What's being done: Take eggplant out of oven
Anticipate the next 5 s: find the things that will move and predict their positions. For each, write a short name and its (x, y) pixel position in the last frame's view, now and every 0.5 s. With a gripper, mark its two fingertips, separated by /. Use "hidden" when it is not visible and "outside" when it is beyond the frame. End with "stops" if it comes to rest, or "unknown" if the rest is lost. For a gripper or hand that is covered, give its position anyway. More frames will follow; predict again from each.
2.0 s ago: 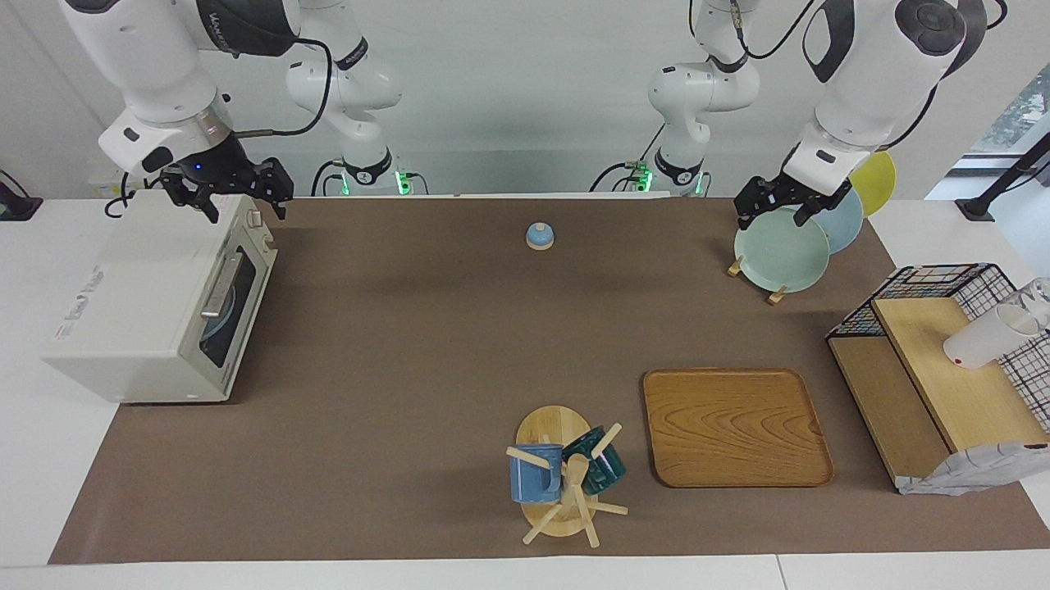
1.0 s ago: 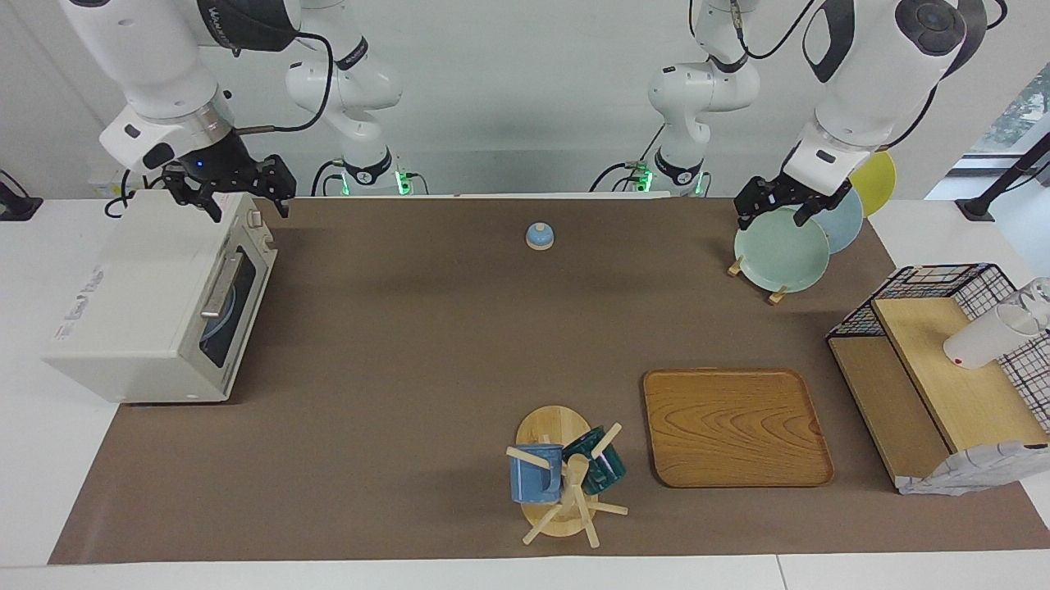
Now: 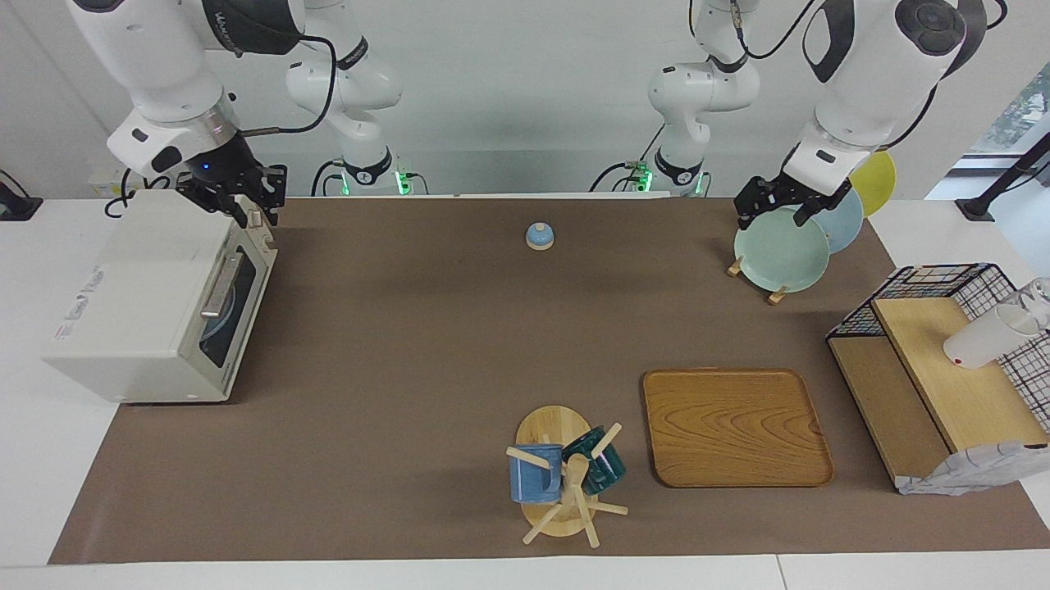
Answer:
oven door with glass window: (228, 311) (228, 311) (228, 311) (228, 311) (229, 311) (231, 311) (250, 313) (274, 320) (285, 328) stops
dark purple eggplant: hidden hidden hidden hidden hidden hidden (197, 313) (211, 313) (220, 313) stops
robot's right gripper: (247, 223)/(271, 221) (254, 240)/(254, 240) (236, 253)/(236, 253) (230, 267)/(230, 267) (218, 275)/(219, 275) (229, 277)/(230, 277) (272, 292)/(273, 292) (315, 326)/(315, 326) (329, 341)/(329, 341) (331, 346)/(331, 346) (328, 341)/(343, 339)

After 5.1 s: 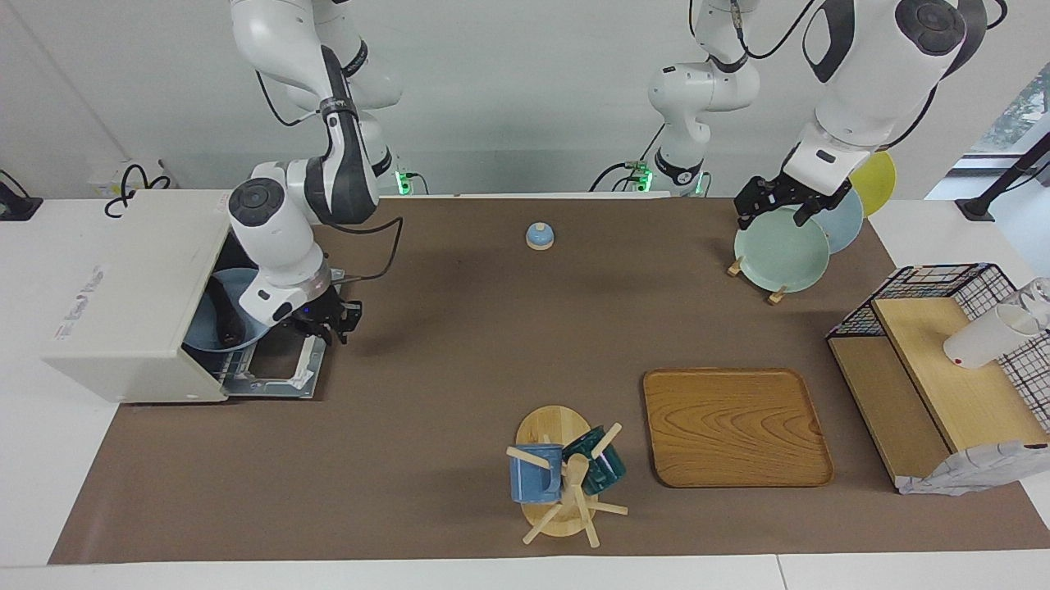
light blue plate: (231, 313) (231, 313) (231, 313) (231, 313) (231, 313) (230, 313) (228, 328) (284, 316) (352, 304) (429, 304) (507, 316)
dark purple eggplant: (225, 313) (226, 313) (226, 313) (226, 313) (226, 313) (225, 315) (223, 333) (279, 327) (348, 317) (426, 317) (504, 327)
robot's left gripper: (748, 225)/(799, 220) (748, 225)/(799, 220) (748, 225)/(799, 220) (752, 226)/(803, 221) (753, 227)/(804, 222) (756, 232)/(807, 227) (754, 250)/(805, 245) (749, 277)/(798, 272) (746, 285)/(796, 281) stops
robot's right gripper: (318, 330)/(342, 327) (248, 297)/(288, 295) (279, 312)/(304, 309) (279, 308)/(302, 305) (273, 310)/(296, 306) (266, 314)/(283, 310) (277, 307)/(279, 307) (330, 290)/(331, 290) (394, 282)/(396, 281) (489, 279)/(490, 279) (560, 305)/(561, 305)

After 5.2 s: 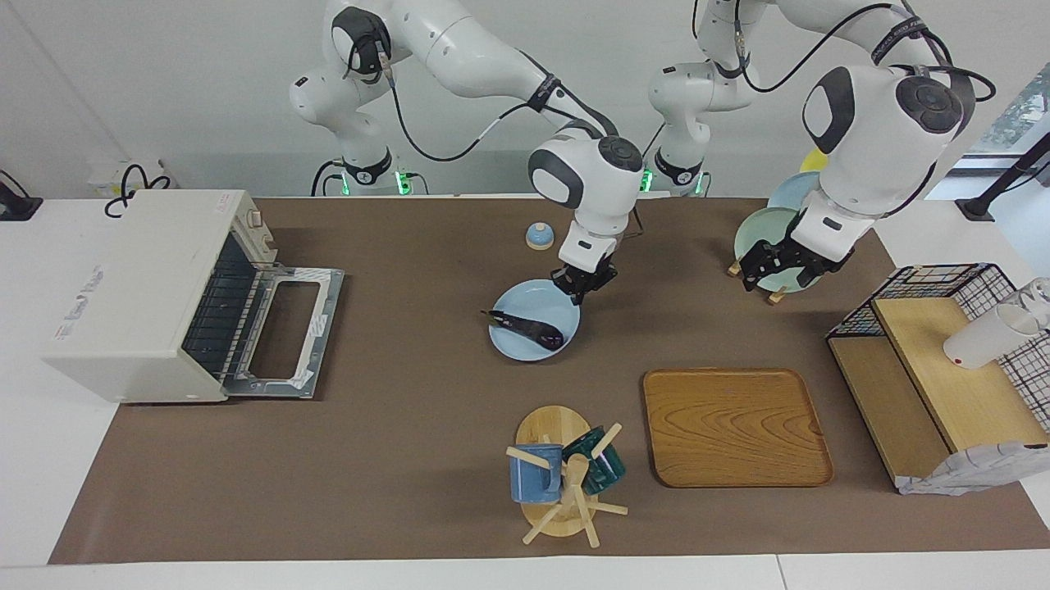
oven door with glass window: (289, 331) (289, 331) (289, 331) (289, 331) (289, 331) (289, 331) (289, 331) (288, 330) (270, 322) (236, 312) (229, 311)
dark purple eggplant: (530, 331) (550, 325) (553, 323) (553, 323) (553, 323) (553, 323) (550, 330) stops
robot's left gripper: (754, 286)/(803, 281) (755, 286)/(804, 282) (743, 287)/(789, 280) (670, 288)/(703, 262) (596, 286)/(613, 253) (559, 299)/(563, 264) (540, 319)/(541, 284) (546, 327)/(547, 292) (552, 343)/(552, 307) (550, 350)/(551, 315) (550, 349)/(551, 323)
robot's right gripper: (576, 305)/(578, 304) (589, 307)/(598, 306) (497, 302)/(505, 302) (407, 312)/(407, 312) (373, 328)/(374, 328) (351, 333)/(351, 333) (338, 335)/(339, 335) (331, 335)/(332, 335) (298, 321)/(299, 321) (230, 297)/(230, 297) (224, 258)/(226, 258)

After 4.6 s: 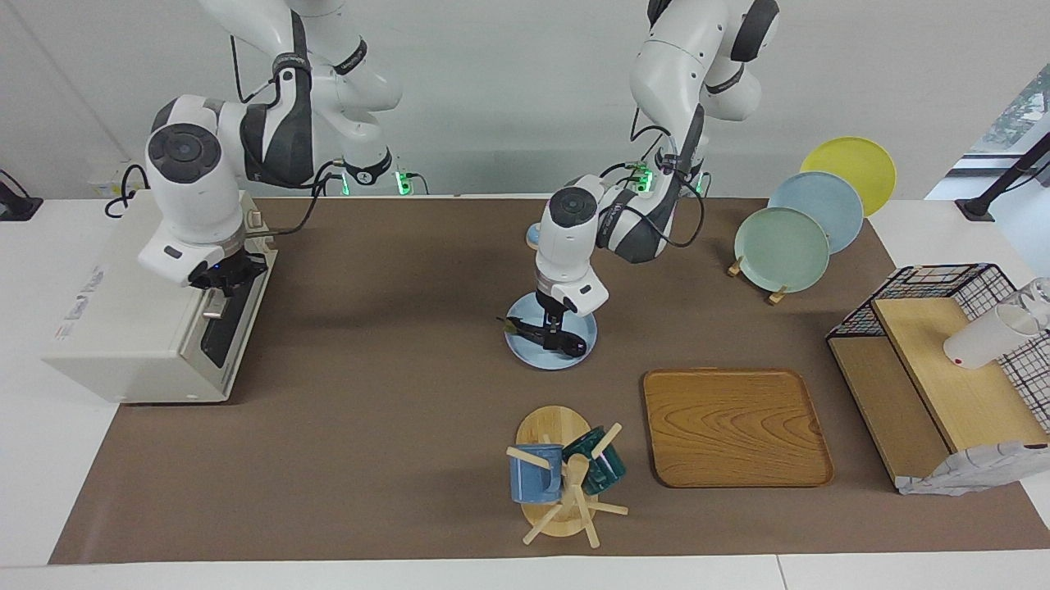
dark purple eggplant: (548, 338) (549, 335) (573, 339) (650, 348) (733, 366) (736, 399) (733, 409) (735, 418) (730, 420) stops
robot's left gripper: (550, 350)/(551, 317) (552, 346)/(553, 330) (557, 349)/(557, 335) (653, 353)/(658, 339) (733, 369)/(747, 362) (730, 400)/(746, 397) (726, 409)/(743, 406) (726, 418)/(744, 415) (715, 418)/(757, 411) (736, 375)/(786, 367) (758, 298)/(811, 290)
robot's right gripper: (225, 292)/(226, 292) (222, 243)/(229, 242) (204, 230)/(261, 224) (217, 215)/(280, 212) stops

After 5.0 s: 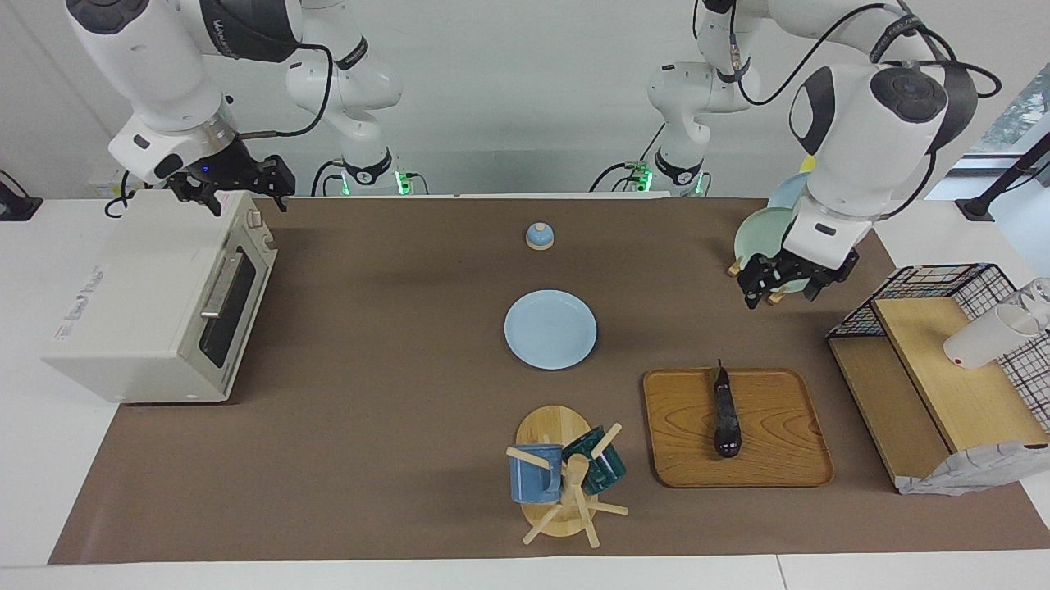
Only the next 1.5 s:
robot's left gripper: (758, 303)/(811, 295) (749, 254)/(800, 245) (739, 234)/(789, 227) (746, 227)/(795, 220)

